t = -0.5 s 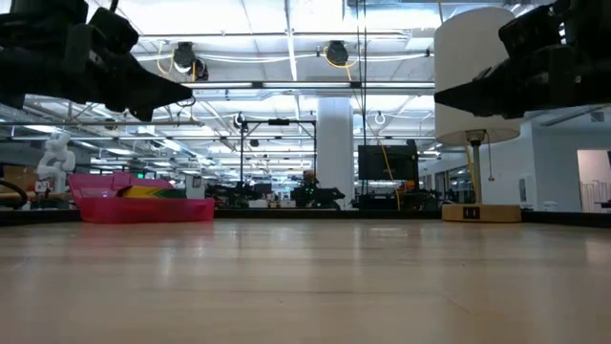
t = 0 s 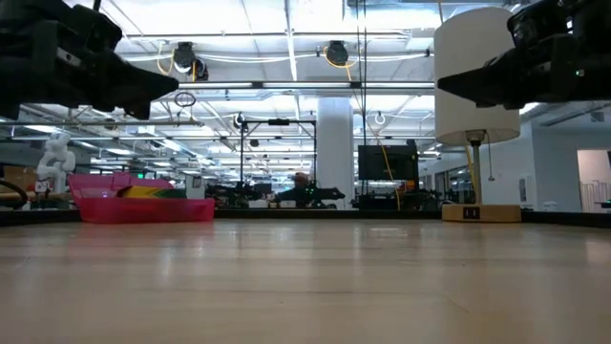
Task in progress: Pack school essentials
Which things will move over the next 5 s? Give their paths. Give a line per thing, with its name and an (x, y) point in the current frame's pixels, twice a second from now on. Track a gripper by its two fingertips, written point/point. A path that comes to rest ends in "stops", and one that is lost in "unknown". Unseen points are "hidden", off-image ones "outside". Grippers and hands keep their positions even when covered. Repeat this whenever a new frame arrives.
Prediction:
robot's left gripper: (177, 82)/(177, 82) (168, 75)/(168, 75) (161, 81)/(161, 81) (153, 66)/(152, 66) (150, 67)/(150, 67) (150, 63)/(149, 63) (144, 64)/(144, 64) (140, 56)/(140, 56) (138, 84)/(137, 84) stops
robot's right gripper: (444, 89)/(444, 89) (454, 89)/(454, 89) (470, 78)/(470, 78) (482, 74)/(482, 74) (489, 73)/(489, 73) (483, 79)/(483, 79) (478, 81)/(478, 81) stops

